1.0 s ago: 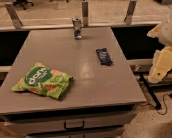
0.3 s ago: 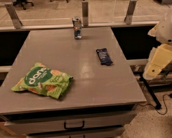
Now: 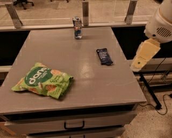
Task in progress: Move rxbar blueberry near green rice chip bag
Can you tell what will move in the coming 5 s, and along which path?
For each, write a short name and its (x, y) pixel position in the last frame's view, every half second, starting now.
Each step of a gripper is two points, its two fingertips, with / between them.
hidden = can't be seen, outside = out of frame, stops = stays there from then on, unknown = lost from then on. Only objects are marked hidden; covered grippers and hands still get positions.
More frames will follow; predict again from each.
robot gripper: (134, 70)/(145, 32) (118, 61)/(139, 35) (105, 52)/(137, 40) (104, 52)/(137, 41) (100, 52)/(133, 41) (94, 53)/(129, 45) (89, 53)/(126, 49) (89, 54)/(121, 52) (94, 59)/(112, 57) (97, 59)/(111, 57) (97, 59)/(110, 57)

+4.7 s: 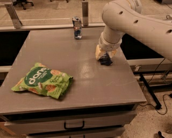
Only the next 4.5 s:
dark blue rxbar blueberry: (104, 57) (103, 57) (101, 57) (96, 58) (90, 61) (83, 66) (77, 70) (71, 74) (69, 76) (69, 76)
green rice chip bag: (44, 81) (44, 81) (44, 81) (44, 81) (44, 81) (42, 81) (41, 81) (39, 82) (37, 82) (37, 83)
robot gripper: (98, 59)/(111, 57) (97, 59)/(110, 56) (97, 59)/(108, 56) (92, 61)/(103, 58) (86, 64)/(97, 61) (79, 68)/(91, 65) (71, 72)/(84, 70) (65, 76)/(78, 74) (58, 70)/(86, 70) (53, 65)/(96, 66)

